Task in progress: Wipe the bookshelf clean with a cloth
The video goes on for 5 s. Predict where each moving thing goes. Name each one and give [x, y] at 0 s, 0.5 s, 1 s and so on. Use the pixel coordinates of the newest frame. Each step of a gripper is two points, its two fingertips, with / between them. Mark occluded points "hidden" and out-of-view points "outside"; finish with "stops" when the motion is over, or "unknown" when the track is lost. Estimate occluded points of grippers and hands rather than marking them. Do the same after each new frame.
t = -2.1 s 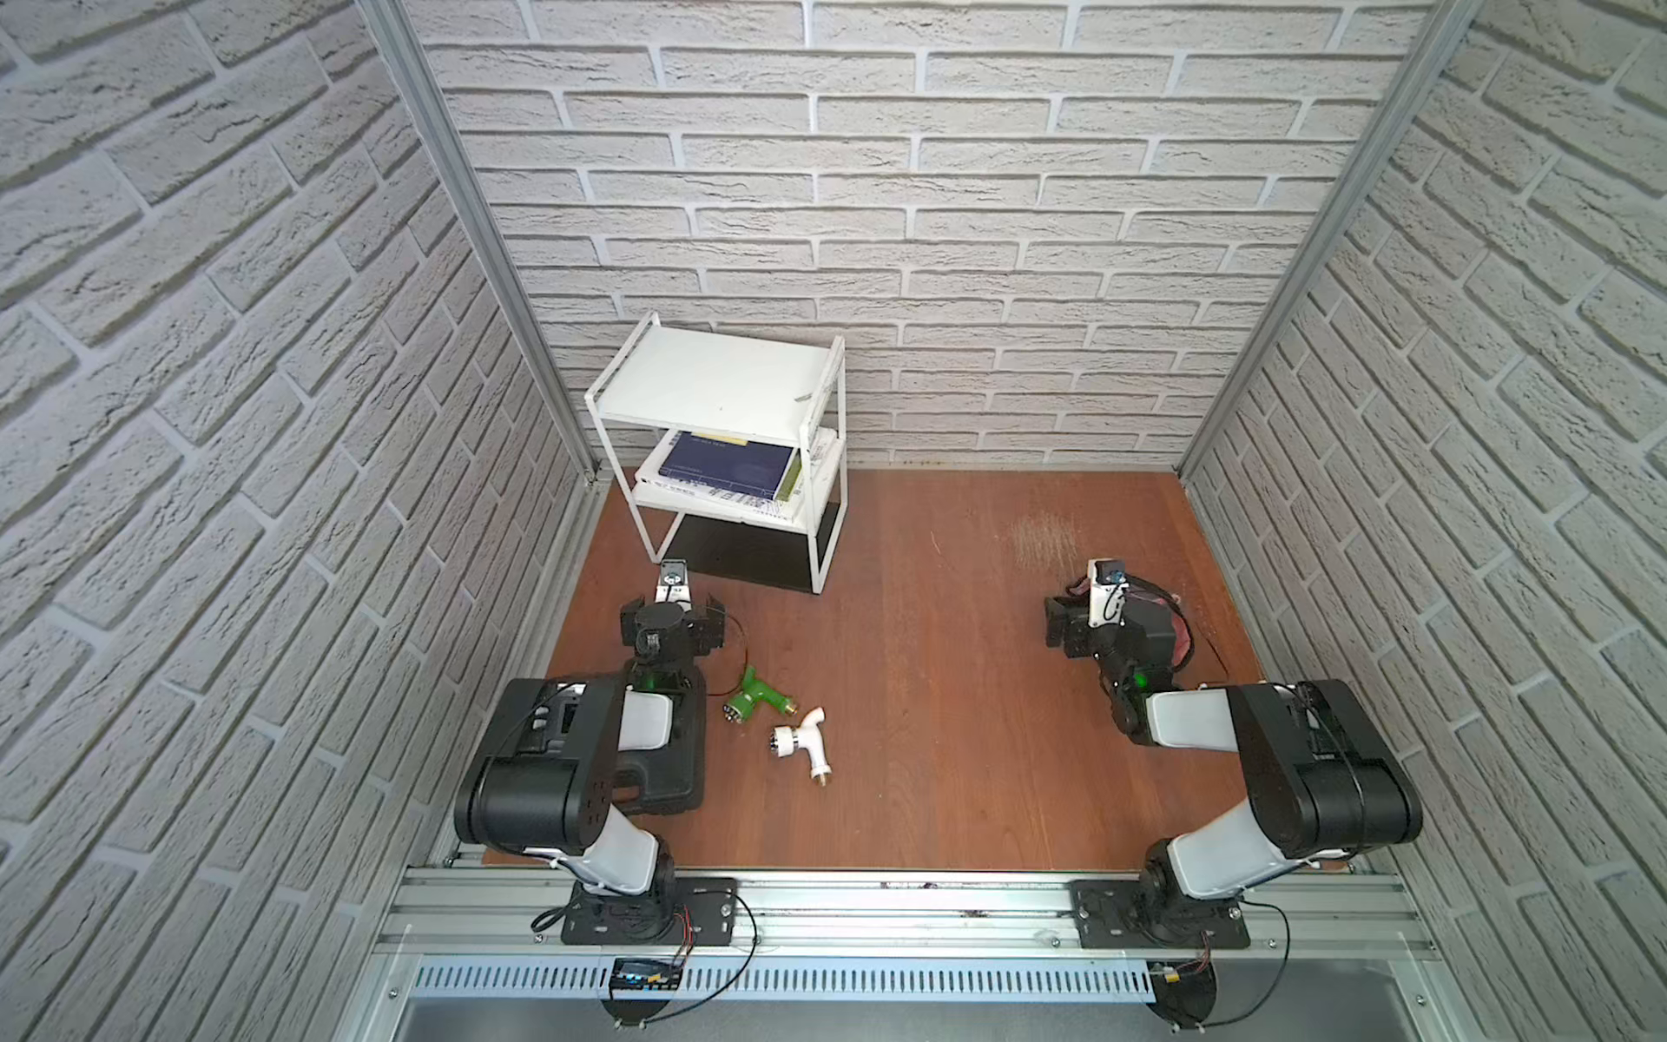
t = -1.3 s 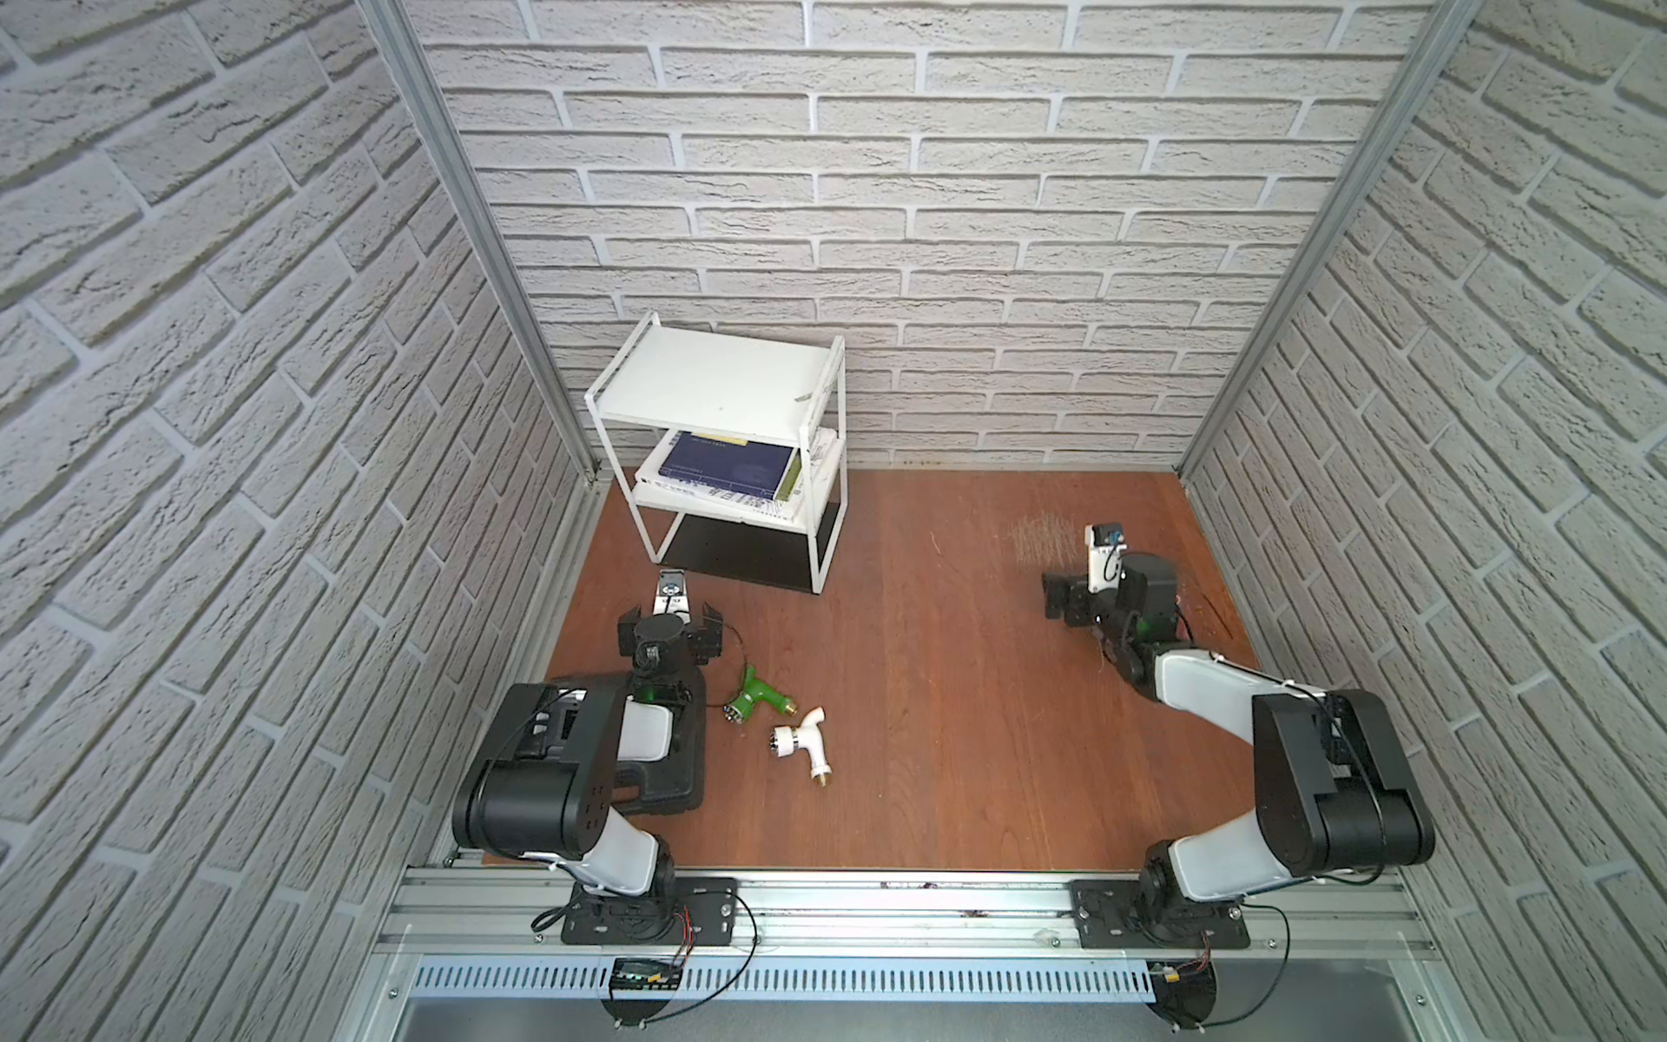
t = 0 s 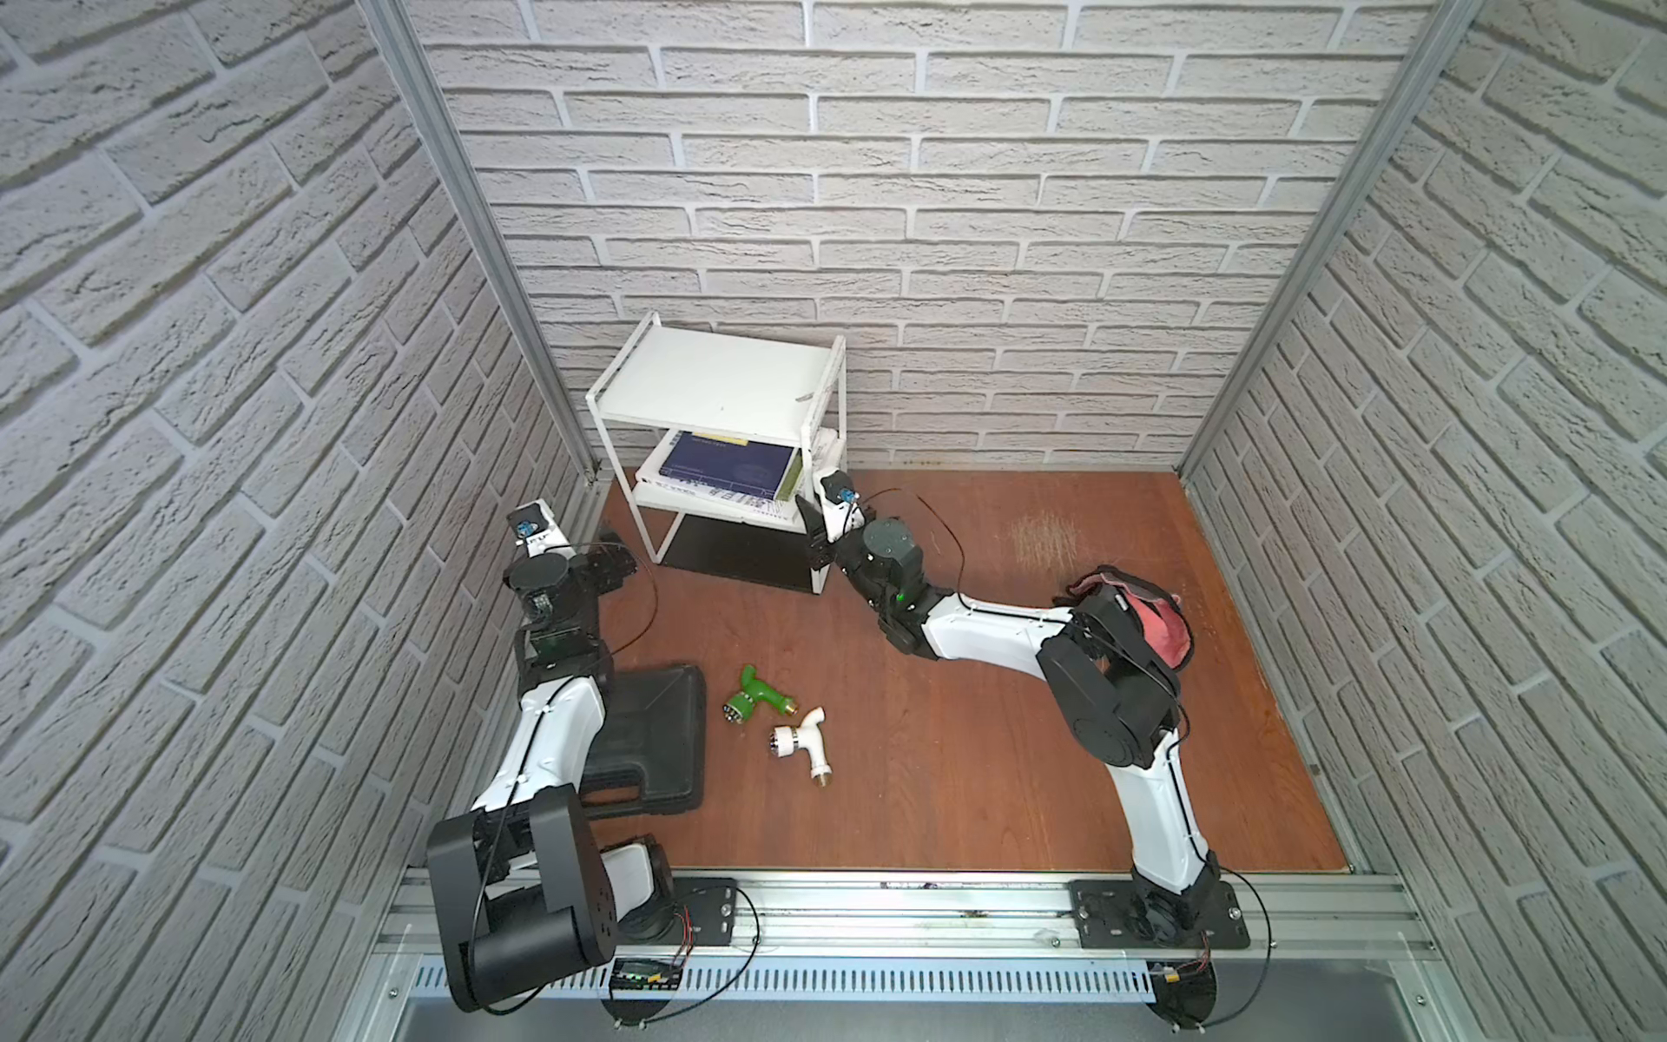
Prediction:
white bookshelf: [729, 456] [794, 477] [882, 491] [906, 492] stops
grey and pink cloth: [1133, 617] [1133, 617] [1133, 617] [1133, 617] [1130, 617] [1115, 615] [1087, 591] [982, 591] [807, 622] [801, 600] [835, 589]
robot's left gripper: [543, 547]/[609, 523] [609, 524]/[677, 521] [739, 511]/[793, 531] [717, 557]/[780, 572] [752, 532]/[814, 547] [746, 522]/[809, 533] [768, 522]/[809, 533] [806, 509]/[812, 511] stops
robot's right gripper: [801, 494]/[816, 487] [890, 518]/[896, 515] [997, 529]/[1003, 526] [1049, 560]/[1114, 554] [1112, 567]/[1168, 589] [1105, 616]/[1108, 617] [1099, 556]/[1104, 556] [980, 581]/[984, 576] [767, 632]/[767, 626] [803, 627]/[802, 623] [873, 590]/[871, 586]

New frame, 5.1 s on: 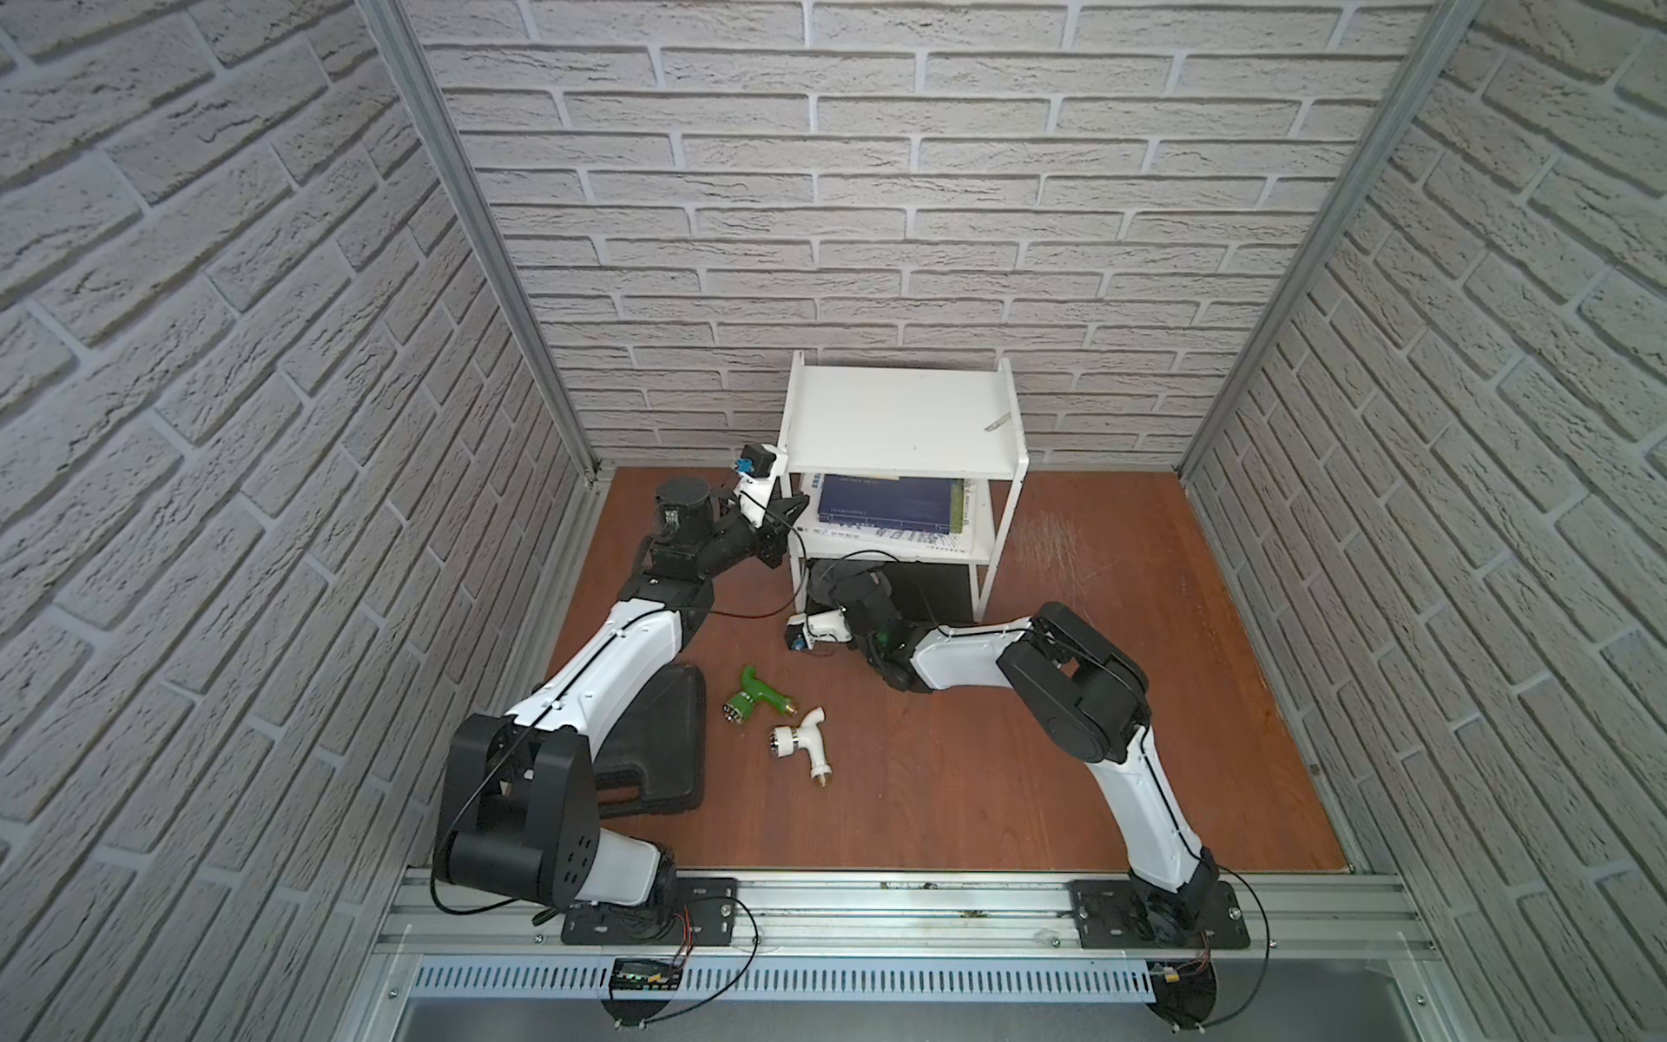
grey and pink cloth: [841, 586] [894, 585] [906, 589] [893, 590] [962, 590] [987, 599] [985, 630] [995, 560] [992, 555] [961, 564] [939, 572]
robot's right gripper: [845, 589]/[844, 585] [852, 591]/[850, 587] [934, 600]/[934, 596] [875, 604]/[875, 599] [962, 581]/[967, 576] [975, 632]/[980, 632] [988, 618]/[993, 620] [975, 533]/[977, 535] [973, 518]/[974, 521] [928, 570]/[929, 573] [927, 543]/[928, 547]

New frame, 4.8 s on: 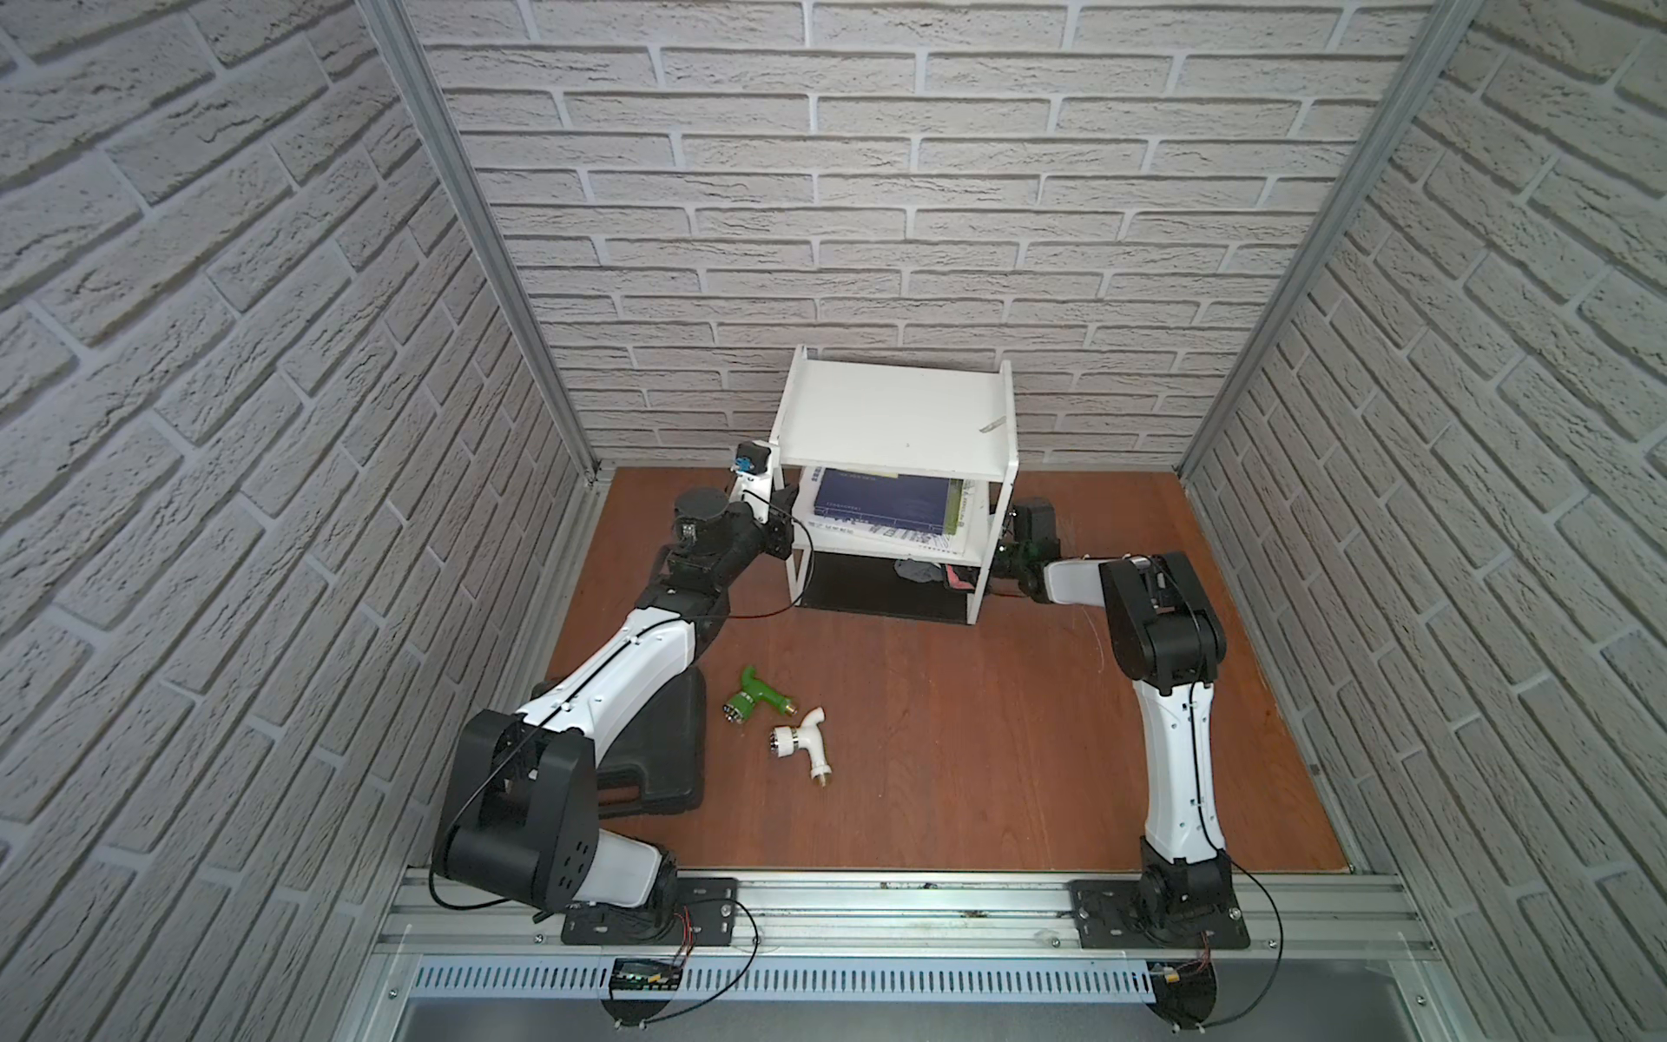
white bookshelf: [891, 482] [893, 479] [893, 479] [893, 479] [893, 479] [893, 479] [893, 479] [893, 479] [893, 479] [893, 479] [925, 490]
grey and pink cloth: [938, 568] [943, 581] [959, 587] [1083, 554] [1005, 567] [903, 587] [883, 597] [888, 604] [791, 593] [716, 586] [779, 557]
robot's left gripper: [787, 490]/[794, 492] [789, 491]/[796, 493] [789, 491]/[796, 493] [759, 548]/[791, 554] [704, 574]/[770, 578] [859, 580]/[897, 636] [900, 582]/[917, 633] [891, 603]/[893, 609] [716, 601]/[724, 601] [718, 587]/[723, 583] [777, 557]/[783, 556]
robot's right gripper: [928, 551]/[929, 555] [945, 564]/[946, 568] [947, 571]/[949, 574] [1089, 538]/[1092, 541] [1060, 592]/[1063, 592] [903, 578]/[903, 574] [881, 594]/[880, 590] [875, 597]/[874, 592] [975, 569]/[1019, 558] [985, 497]/[992, 495] [1027, 497]/[1034, 496]

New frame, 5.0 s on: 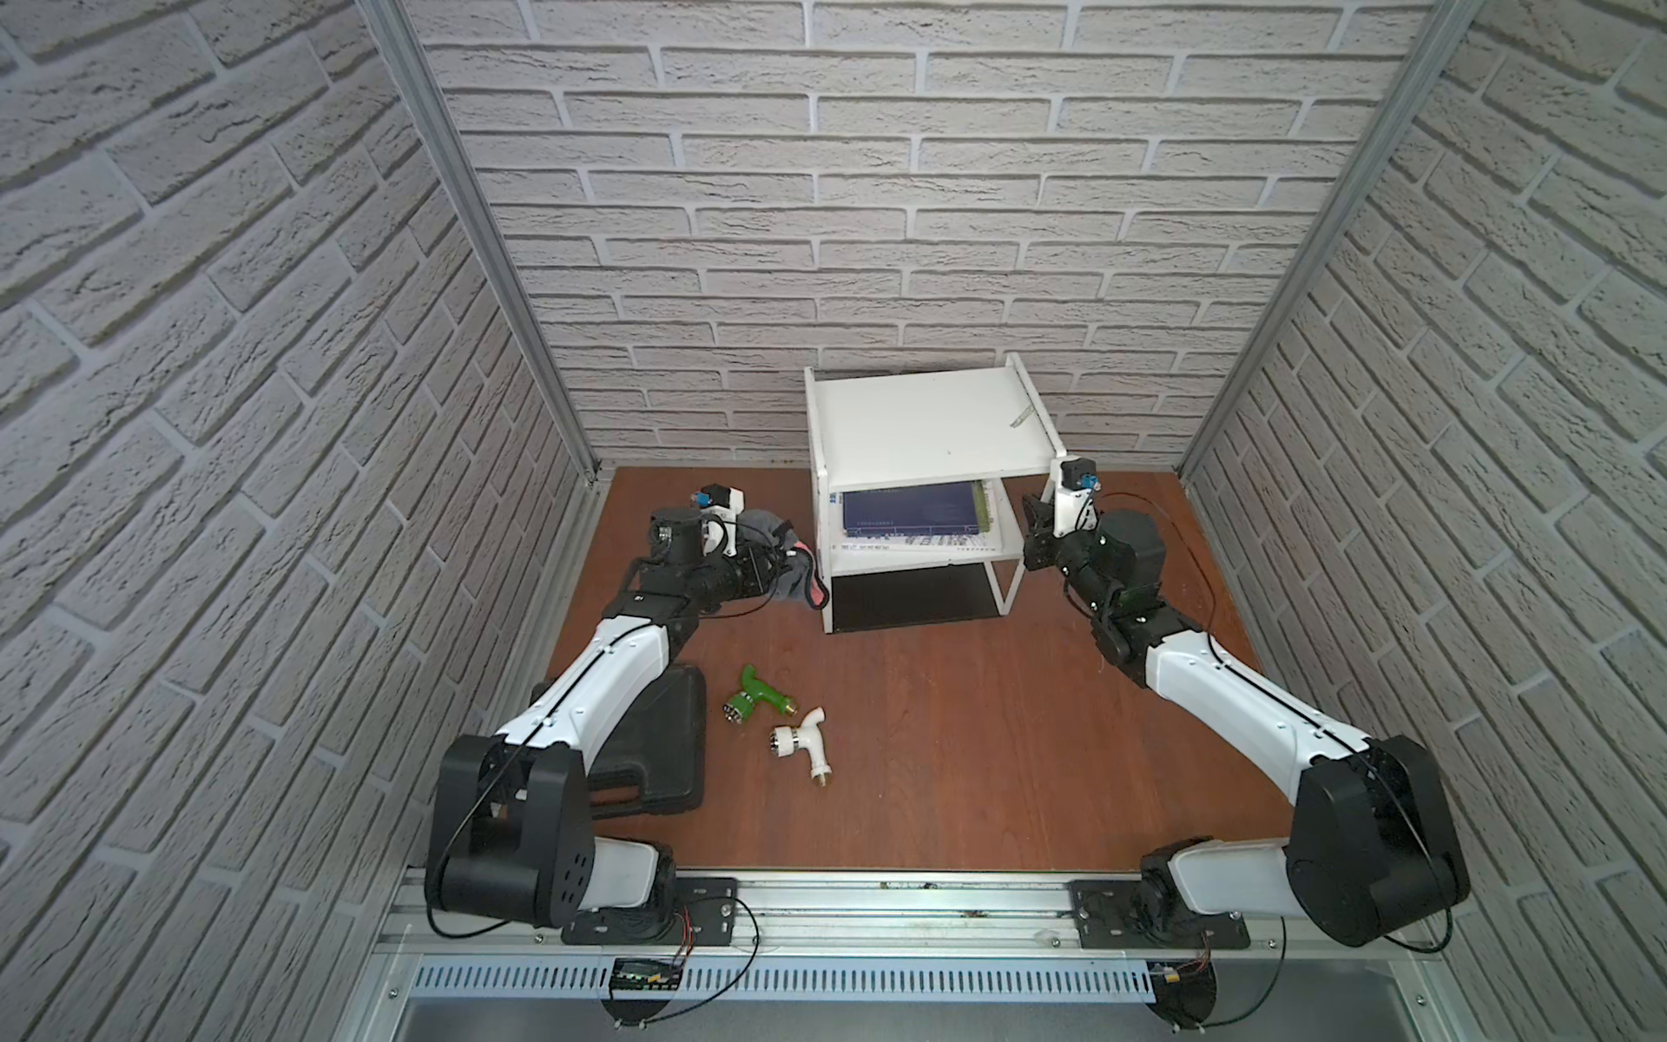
grey and pink cloth: [779, 557] [813, 565] [815, 589] [815, 570] [814, 553] [802, 554] [792, 507] [803, 545] [813, 589] [771, 544] [771, 425]
robot's left gripper: [777, 557]/[783, 556] [813, 567]/[819, 564] [805, 637]/[811, 634] [820, 569]/[824, 566] [841, 562]/[844, 560] [822, 557]/[826, 554] [807, 523]/[812, 521] [807, 548]/[813, 546] [809, 596]/[814, 593] [770, 550]/[778, 549] [778, 418]/[785, 417]
robot's right gripper: [1027, 497]/[1034, 496] [1024, 501]/[1031, 499] [1026, 501]/[1032, 499] [1024, 499]/[1031, 497] [1023, 499]/[1030, 497] [1024, 497]/[1031, 496] [1020, 489]/[1028, 487] [1010, 494]/[1018, 493] [1009, 494]/[1017, 492] [989, 519]/[1022, 517] [995, 521]/[1021, 517]

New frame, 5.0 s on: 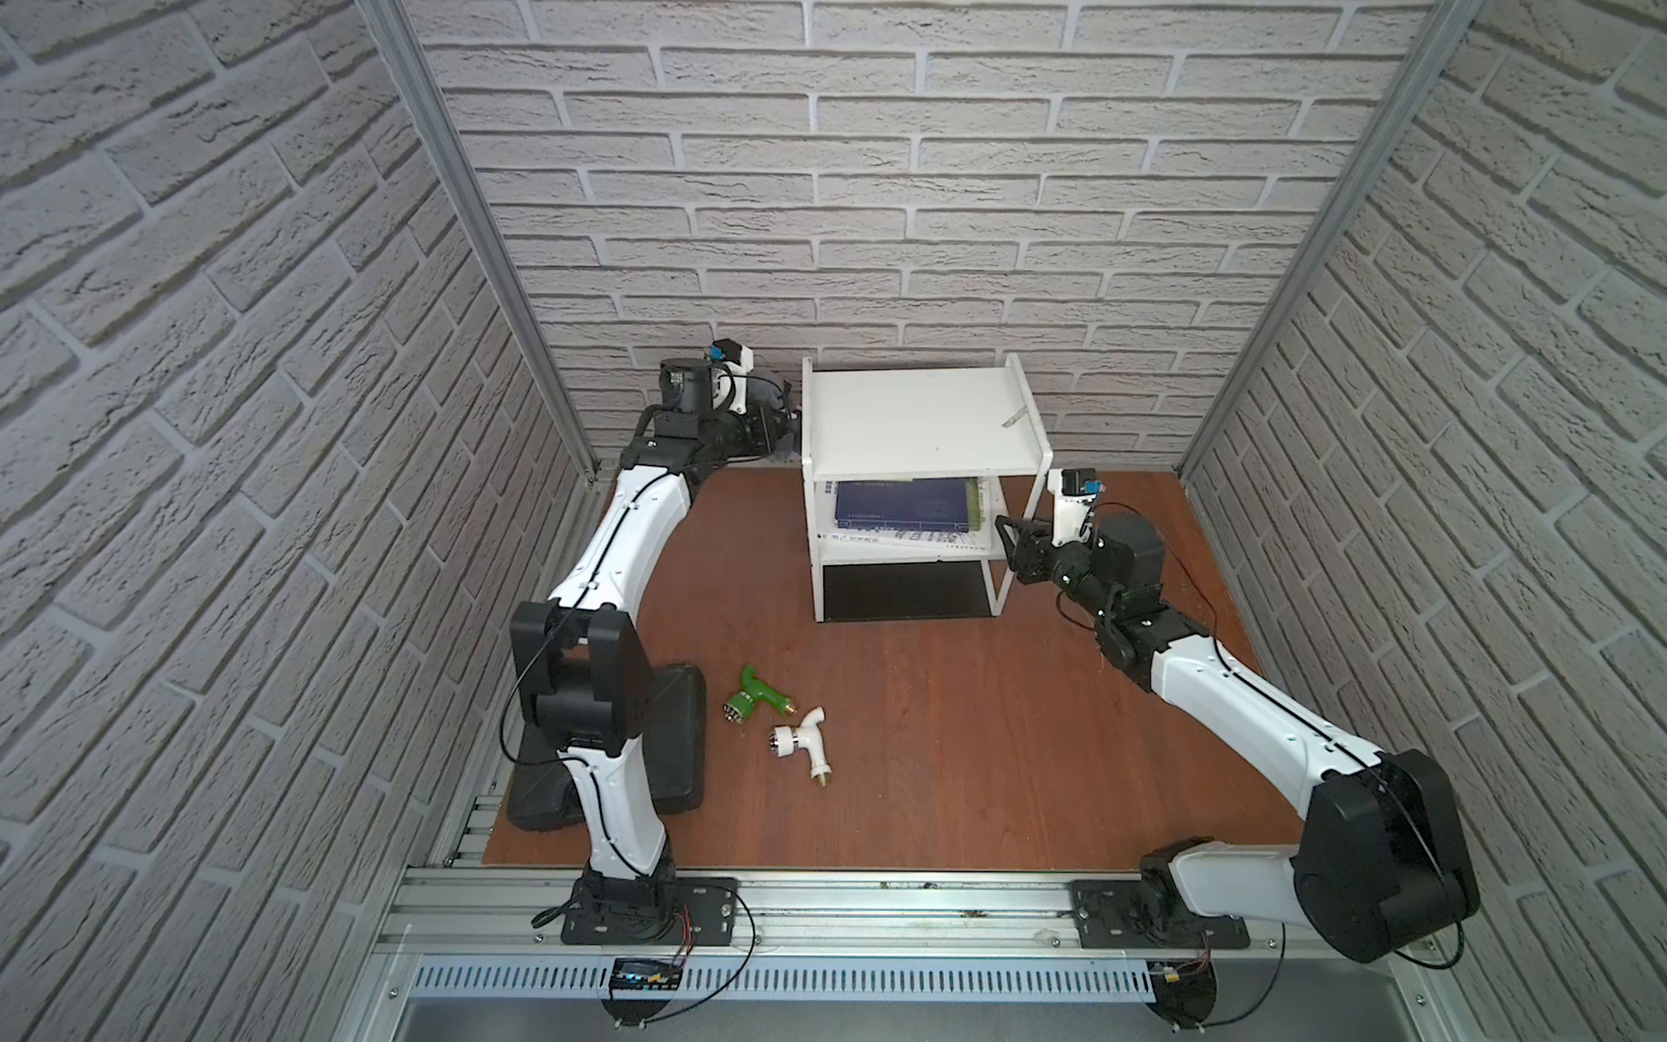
grey and pink cloth: [771, 417] [773, 407] [790, 491] [802, 580] [833, 563] [829, 573] [827, 602] [851, 585] [846, 557] [846, 543] [872, 540]
robot's left gripper: [783, 420]/[789, 419] [798, 401]/[805, 400] [788, 531]/[795, 530] [794, 570]/[803, 571] [808, 593]/[816, 594] [807, 600]/[816, 601] [854, 595]/[866, 598] [861, 590]/[882, 594] [754, 573]/[797, 570] [794, 504]/[824, 509] [804, 509]/[828, 514]
robot's right gripper: [995, 521]/[1020, 517] [998, 520]/[1014, 519] [1001, 520]/[1013, 519] [1002, 519]/[1015, 518] [1004, 519]/[1014, 518] [997, 536]/[1030, 531] [908, 636]/[931, 579] [845, 607]/[853, 578] [853, 560]/[857, 554] [872, 568]/[876, 562] [909, 573]/[913, 567]

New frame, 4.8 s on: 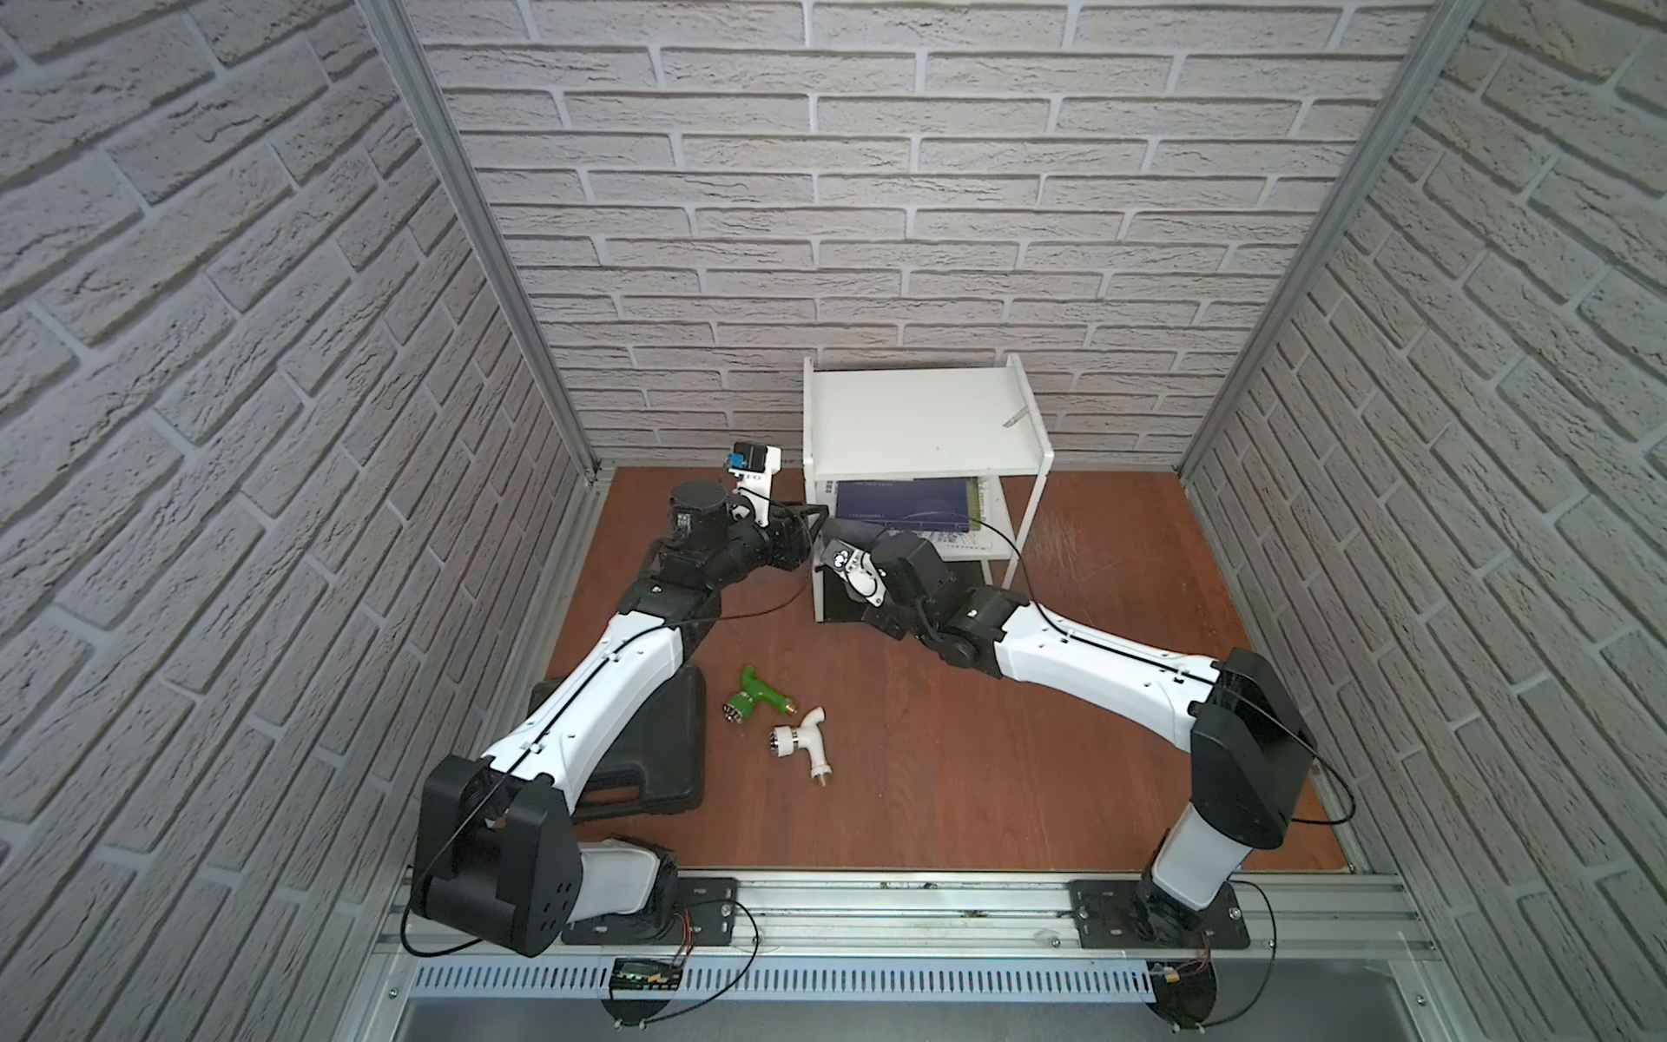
grey and pink cloth: [849, 544] [899, 536] [988, 509] [993, 530] [969, 557] [1039, 477] [1044, 463] [1031, 506] [1039, 515] [1072, 502] [1050, 551]
robot's right gripper: [876, 574]/[880, 568] [898, 557]/[902, 552] [986, 537]/[992, 533] [1005, 566]/[1010, 563] [950, 563]/[956, 561] [1065, 490]/[1070, 490] [998, 465]/[1003, 465] [1004, 487]/[1008, 488] [1017, 498]/[1020, 498] [1090, 560]/[1096, 561] [1001, 568]/[1005, 566]

